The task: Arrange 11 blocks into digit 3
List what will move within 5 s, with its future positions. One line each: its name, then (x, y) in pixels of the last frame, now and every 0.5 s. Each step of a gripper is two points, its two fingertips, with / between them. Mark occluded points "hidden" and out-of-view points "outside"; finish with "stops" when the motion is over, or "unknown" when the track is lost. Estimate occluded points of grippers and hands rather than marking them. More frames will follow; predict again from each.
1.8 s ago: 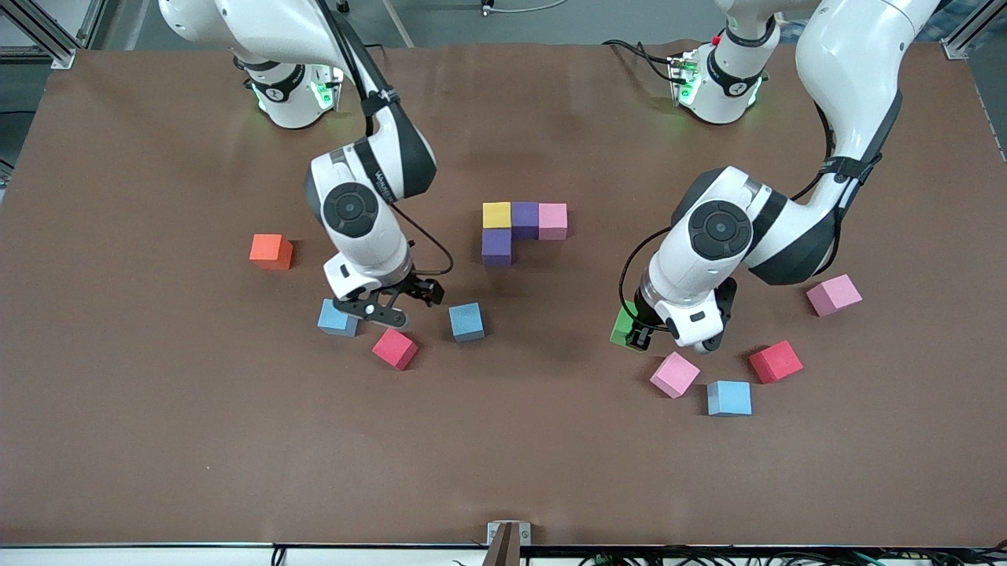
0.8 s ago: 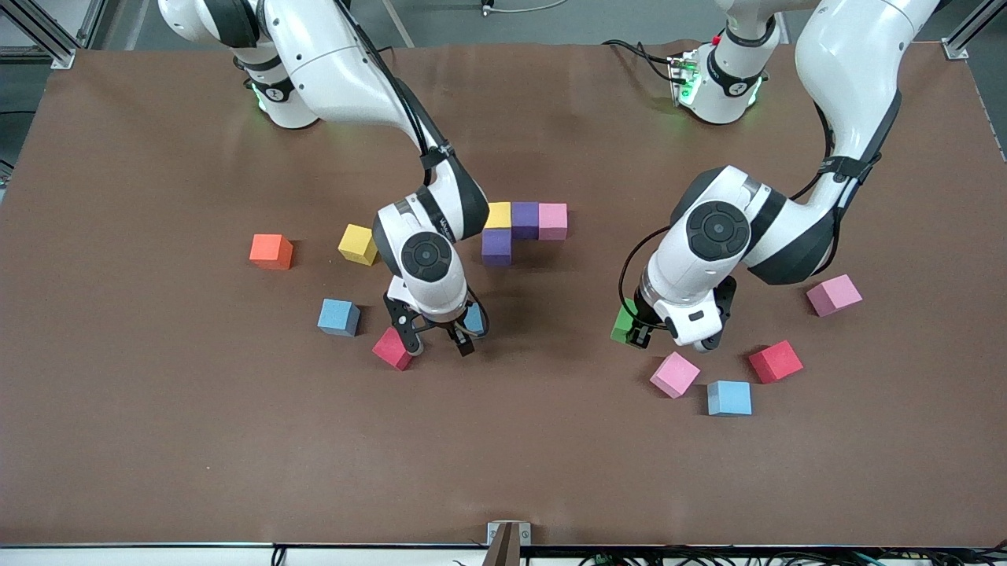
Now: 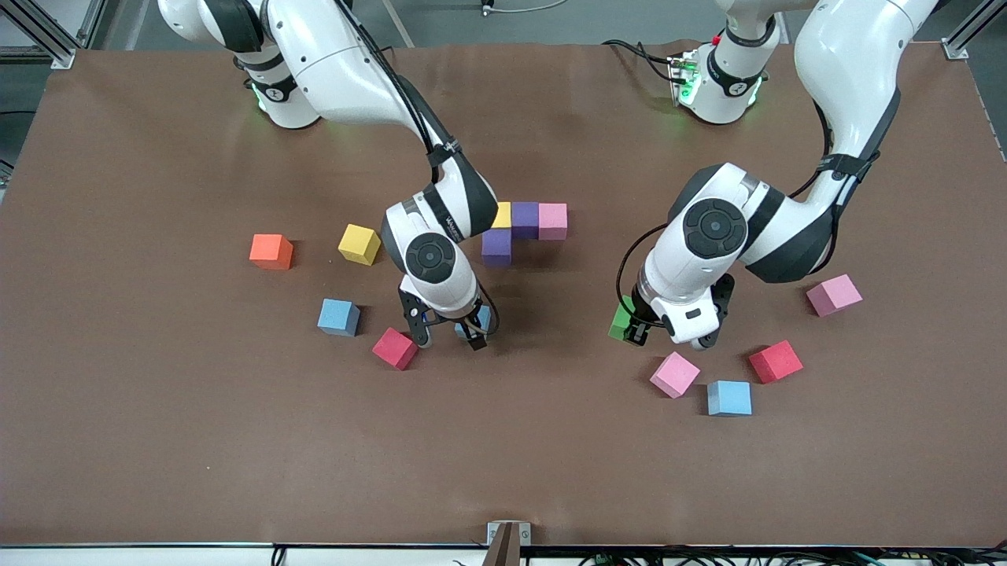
blue block: (472, 321) (472, 321) (472, 321) (474, 321) (475, 321) (490, 319) (497, 307) (495, 295) (493, 291) (494, 285) (495, 279)
green block: (626, 321) (626, 321) (630, 316) (633, 311) (634, 313) (634, 315) (634, 316) (641, 320) (656, 328) stops
robot's left gripper: (630, 335)/(639, 311) (631, 334)/(640, 310) (633, 331)/(642, 307) (636, 327)/(645, 302) (638, 328)/(647, 304) (639, 331)/(648, 306) (639, 331)/(648, 306) (644, 335)/(653, 310) (662, 343)/(671, 318) stops
robot's right gripper: (463, 300)/(478, 338) (465, 298)/(471, 339) (469, 298)/(469, 339) (474, 303)/(474, 338) (475, 311)/(478, 334) (487, 306)/(502, 324) (491, 303)/(515, 307) (477, 291)/(502, 291) (479, 290)/(503, 288) (478, 282)/(501, 280) (481, 278)/(505, 276)

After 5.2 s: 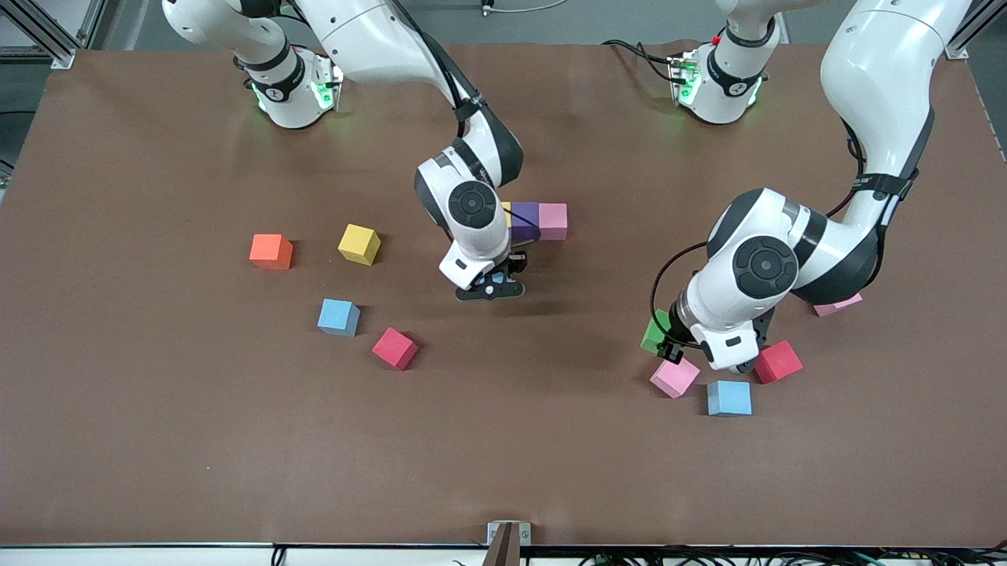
green block: (658, 333) (653, 332) (640, 327) (633, 323) (629, 321) (634, 322) (637, 322) (637, 322) (632, 320) (623, 315) (597, 310)
robot's left gripper: (663, 349)/(673, 324) (658, 347)/(668, 323) (645, 342)/(655, 319) (637, 339)/(646, 314) (633, 336)/(640, 311) (641, 339)/(647, 313) (642, 338)/(648, 313) (642, 338)/(648, 312) (643, 333)/(650, 308) (638, 330)/(642, 304) (606, 328)/(606, 302)
robot's right gripper: (483, 277)/(507, 274) (482, 275)/(506, 273) (482, 275)/(505, 273) (481, 274)/(504, 272) (481, 274)/(505, 271) (482, 274)/(506, 271) (482, 274)/(506, 271) (482, 273)/(506, 271) (479, 273)/(509, 270) (473, 273)/(513, 269) (456, 262)/(500, 257)

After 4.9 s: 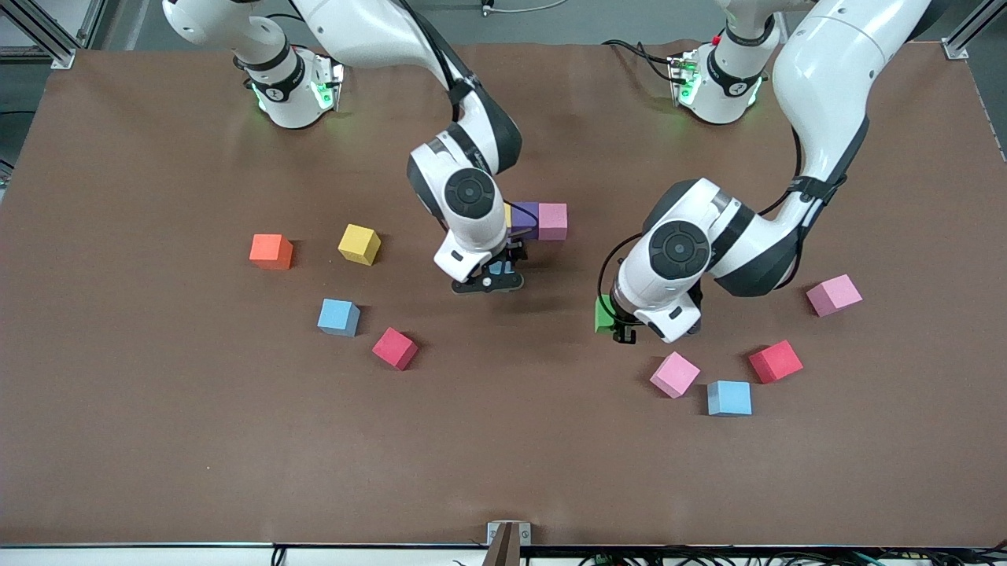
green block: (610, 313) (566, 303) (538, 286) (533, 282) (529, 279) stops
robot's left gripper: (616, 328)/(617, 302) (571, 317)/(570, 292) (541, 298)/(542, 275) (536, 295)/(534, 272) (532, 293)/(531, 271) (528, 288)/(527, 266) (528, 288)/(528, 266) (529, 287)/(528, 265) (528, 287)/(528, 265) stops
robot's right gripper: (468, 266)/(510, 261) (379, 285)/(427, 288) (297, 313)/(345, 323) (286, 312)/(331, 327) (353, 330)/(394, 346) (368, 334)/(406, 352) (375, 335)/(410, 355) (368, 340)/(402, 361) (374, 343)/(400, 360) (379, 345)/(399, 357) (401, 342)/(422, 349)

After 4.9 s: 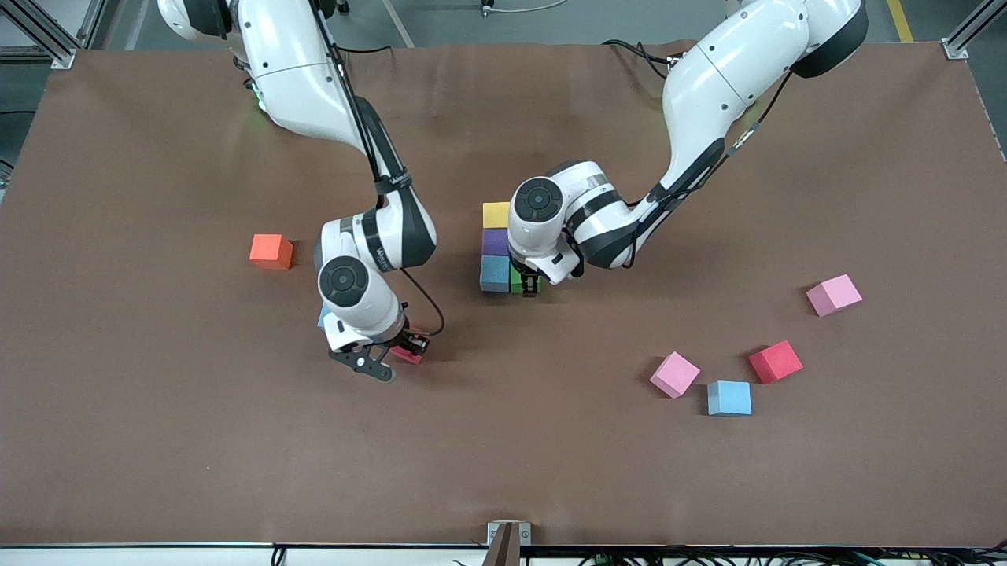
red block: (408, 344) (433, 337) (457, 330) (479, 321) (487, 316) (494, 312) (496, 309) stops
robot's left gripper: (527, 288)/(526, 259) (528, 294)/(528, 255) (542, 289)/(543, 250) (610, 324)/(612, 282) (665, 358)/(674, 316) (695, 373)/(710, 332) (689, 381)/(709, 342) (686, 390)/(707, 353) (676, 393)/(698, 357) (668, 391)/(688, 359) (668, 389)/(680, 367)
robot's right gripper: (395, 342)/(416, 351) (424, 339)/(447, 340) (443, 328)/(466, 327) (465, 320)/(488, 318) (474, 318)/(497, 317) (481, 312)/(503, 311) stops

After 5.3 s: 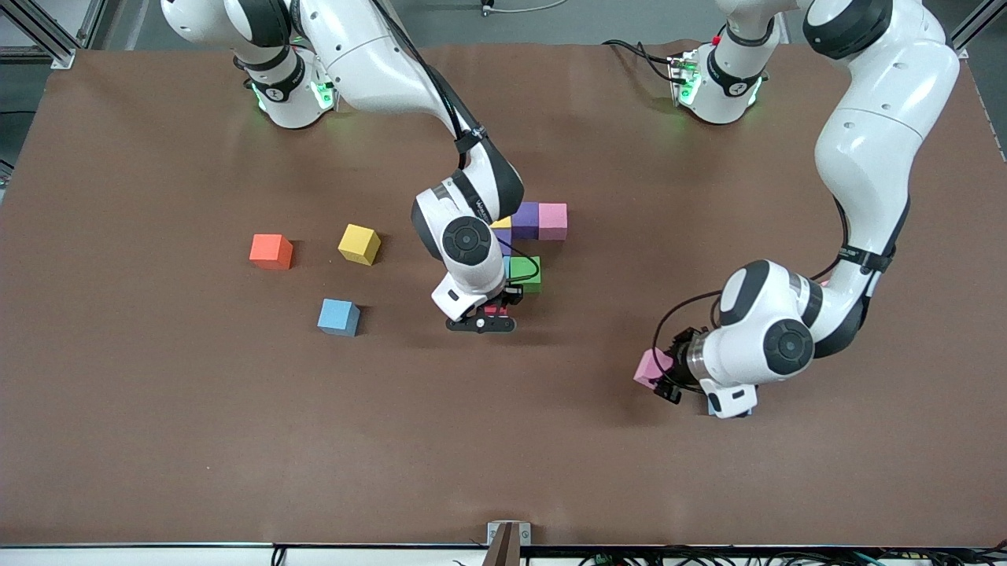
pink block: (656, 369) (618, 328) (587, 301) (566, 285) (559, 277) stops
robot's left gripper: (654, 382)/(663, 358) (619, 343)/(621, 318) (590, 314)/(586, 290) (569, 297)/(565, 274) (560, 288)/(557, 265) (559, 287)/(556, 265) (558, 288)/(554, 265) (557, 288)/(554, 265) (557, 288)/(554, 265) (553, 285)/(551, 263) (555, 290)/(551, 257)
robot's right gripper: (480, 305)/(502, 305) (480, 304)/(503, 305) (479, 304)/(504, 304) (471, 303)/(512, 304) (448, 311)/(493, 315) (350, 330)/(394, 342) (311, 326)/(352, 334) (305, 319)/(346, 325) (302, 316)/(342, 324) (317, 317)/(342, 322) (331, 311)/(352, 314)

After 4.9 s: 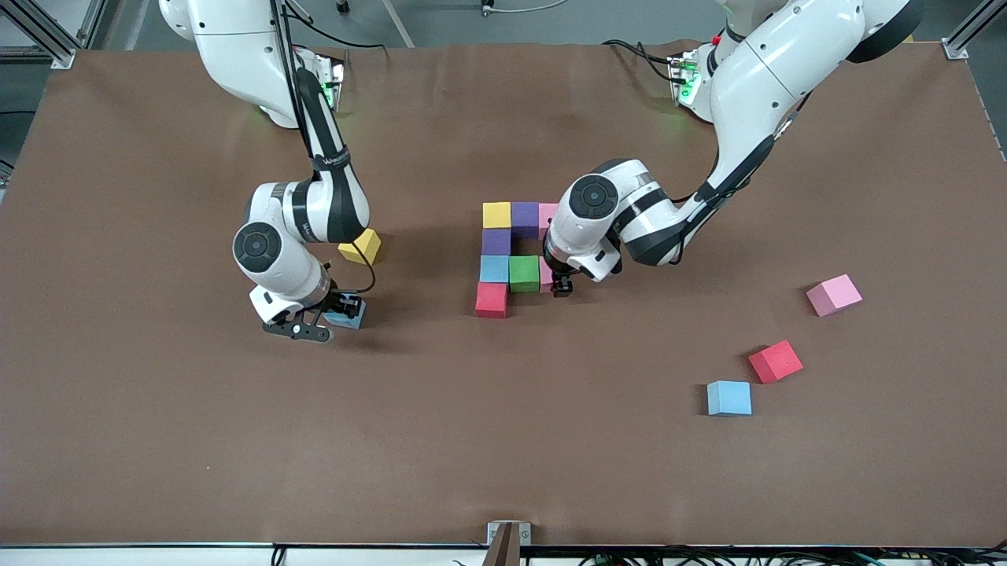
blue block: (346, 311) (373, 310) (416, 319) (459, 337) (472, 347) (486, 341) (489, 337) (489, 334) stops
robot's left gripper: (554, 288)/(551, 259) (555, 294)/(550, 255) (556, 294)/(552, 255) (602, 328)/(602, 286) (652, 359)/(663, 317) (684, 380)/(705, 344) (703, 390)/(739, 367) (720, 403)/(764, 394) (720, 412)/(764, 411) (712, 413)/(752, 411) (712, 411)/(739, 409)
robot's right gripper: (329, 311)/(350, 314) (357, 312)/(380, 313) (400, 320)/(424, 319) (449, 336)/(473, 334) (458, 348)/(481, 347) (472, 340)/(494, 340) (475, 336)/(498, 337) stops

